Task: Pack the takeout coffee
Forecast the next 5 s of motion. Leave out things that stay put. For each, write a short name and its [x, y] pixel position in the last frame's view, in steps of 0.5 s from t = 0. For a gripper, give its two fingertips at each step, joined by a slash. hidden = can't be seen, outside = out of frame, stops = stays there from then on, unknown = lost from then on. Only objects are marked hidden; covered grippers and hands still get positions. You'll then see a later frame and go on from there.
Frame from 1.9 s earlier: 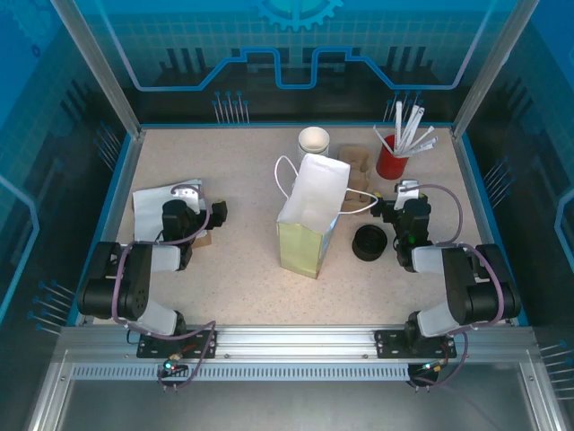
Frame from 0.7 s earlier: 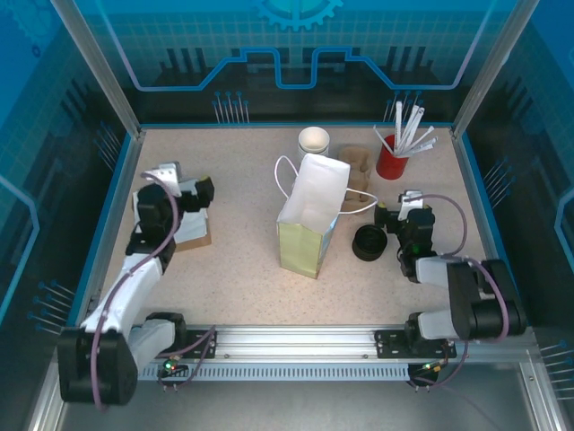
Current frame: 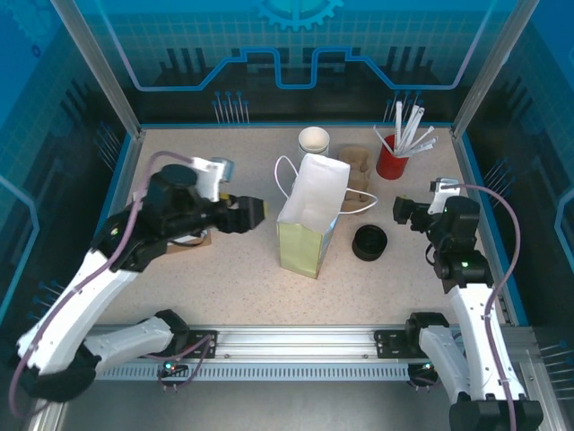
green and white paper bag: [310, 215] [310, 215] [310, 215] [280, 194] [251, 170] [250, 158] [249, 151] stops
robot's left gripper: [236, 199]/[264, 204] [270, 199]/[296, 204] [281, 195]/[289, 197] [262, 189]/[263, 189] [222, 151]/[222, 151] [227, 128]/[227, 128] [207, 133]/[233, 124] [191, 163]/[220, 156] [204, 220]/[226, 208] [206, 224]/[227, 212] [206, 225]/[228, 212]
robot's right gripper: [403, 198]/[438, 202] [401, 206]/[437, 209] [401, 208]/[436, 211] [402, 208]/[437, 212] [401, 208]/[437, 212] [401, 211]/[437, 214] [398, 211]/[433, 214] [373, 182]/[398, 190] [337, 139]/[358, 148] [327, 136]/[340, 141] [327, 140]/[331, 142]

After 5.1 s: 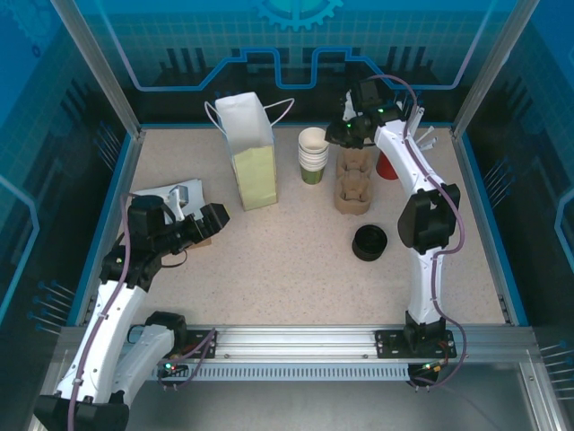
green paper cup: [313, 146] [312, 148] [315, 146] [317, 137] [325, 125] [327, 173] [320, 245] [320, 260] [323, 260] [327, 252] [332, 242]
robot's left gripper: [206, 224]/[228, 212] [206, 225]/[228, 212] [206, 225]/[228, 212] [206, 222]/[227, 210] [209, 220]/[229, 207] [213, 217]/[231, 204] [215, 220]/[233, 206] [220, 226]/[239, 213] [226, 231]/[247, 219] [223, 232]/[245, 219] [219, 230]/[242, 219]
robot's right gripper: [327, 140]/[330, 141] [328, 141]/[328, 141] [331, 140]/[331, 140] [335, 133]/[335, 133] [343, 118]/[343, 118] [347, 161]/[347, 161] [325, 222]/[325, 222] [331, 212]/[341, 216] [336, 263]/[351, 270] [331, 260]/[334, 261] [330, 236]/[331, 236]

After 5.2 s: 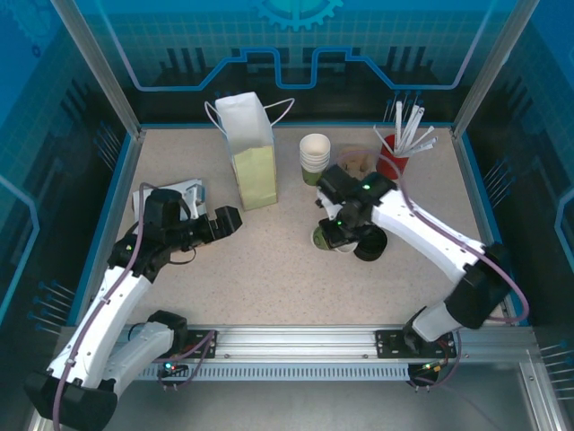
green paper cup: [335, 238] [334, 243] [323, 240] stops
black cup lid: [370, 240] [370, 240] [370, 240] [370, 240] [370, 240] [371, 238] [369, 235] [369, 230] [359, 216] [351, 209] [343, 205]
robot's left gripper: [215, 227]/[240, 218] [213, 231]/[238, 222] [212, 231]/[238, 223] [229, 230]/[251, 224] [258, 239]/[280, 232] [265, 242]/[288, 233] [262, 242]/[286, 234] [261, 230]/[284, 227] [274, 191]/[294, 211] [310, 178]/[320, 214] [332, 184]/[335, 222]
robot's right gripper: [332, 244]/[333, 243] [327, 253]/[329, 252] [313, 254]/[320, 245] [344, 235]/[360, 226] [381, 235]/[395, 234] [380, 234]/[388, 233] [381, 233]/[385, 233] [382, 231]/[386, 231] [369, 220]/[371, 221] [359, 209]/[361, 211] [350, 211]/[351, 213]

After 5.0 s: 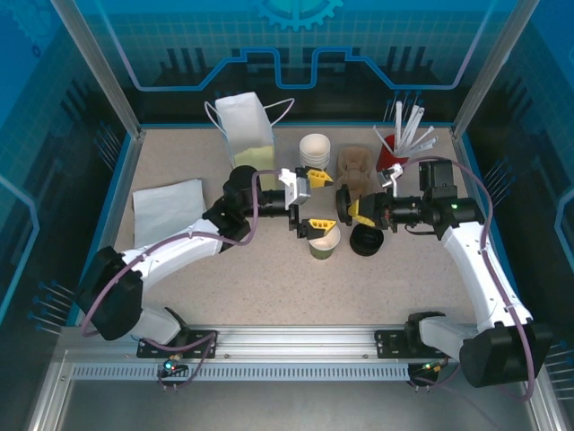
black cup lid: [343, 205] [342, 206] [341, 207] [342, 208] [343, 210] [336, 218] [329, 227] [322, 235] stops
robot's left gripper: [333, 184]/[336, 222] [338, 187]/[340, 222] [340, 190]/[341, 223] [341, 193]/[342, 224] [341, 196]/[341, 227] [333, 204]/[334, 234] [319, 214]/[318, 243] [321, 218]/[317, 245] stops
robot's right gripper: [350, 211]/[351, 213] [346, 212]/[347, 214] [342, 213]/[344, 215] [339, 215]/[340, 218] [338, 216]/[341, 219] [347, 216]/[352, 221] [374, 231]/[390, 237] [385, 236]/[414, 244] stops

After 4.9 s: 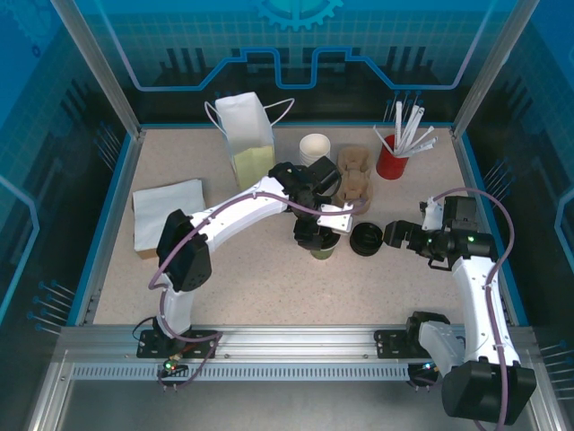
robot's left gripper: [324, 220]/[318, 245] [326, 221]/[320, 246] [326, 220]/[320, 247] [323, 200]/[323, 232] [293, 218]/[312, 235] [288, 235]/[314, 235] [294, 241]/[319, 238] stops
robot's right gripper: [388, 234]/[416, 243] [387, 235]/[416, 243] [385, 235]/[413, 243] [379, 235]/[405, 243] [353, 237]/[377, 239] [335, 229]/[358, 230] [331, 225]/[353, 226] [331, 224]/[351, 226] [332, 225]/[348, 226] stops

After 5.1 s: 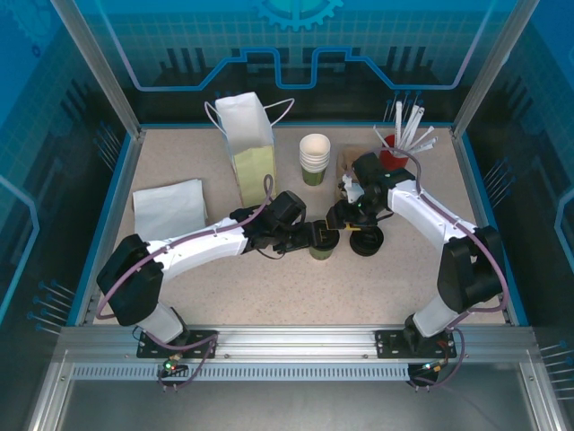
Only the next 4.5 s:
green paper cup: [323, 241] [323, 241] [323, 241] [323, 241] [323, 241] [323, 242] [322, 242] [313, 237] stops
black cup lid: [323, 235] [323, 235] [323, 235] [323, 235] [323, 235] [323, 237] [322, 237] [312, 233] [312, 231] [315, 229]
robot's left gripper: [296, 244]/[315, 239] [296, 245]/[315, 240] [296, 245]/[315, 240] [297, 245]/[315, 240] [297, 245]/[315, 240] [288, 244]/[314, 238] [268, 226]/[293, 217] [253, 229]/[278, 219] [256, 234]/[278, 224] [272, 234]/[294, 224]
robot's right gripper: [331, 228]/[346, 228] [330, 225]/[346, 225] [328, 225]/[343, 226] [328, 227]/[341, 227] [328, 226]/[341, 226] [328, 218]/[346, 220] [321, 236]/[341, 242] [309, 223]/[327, 229] [301, 216]/[319, 221] [316, 208]/[336, 212]

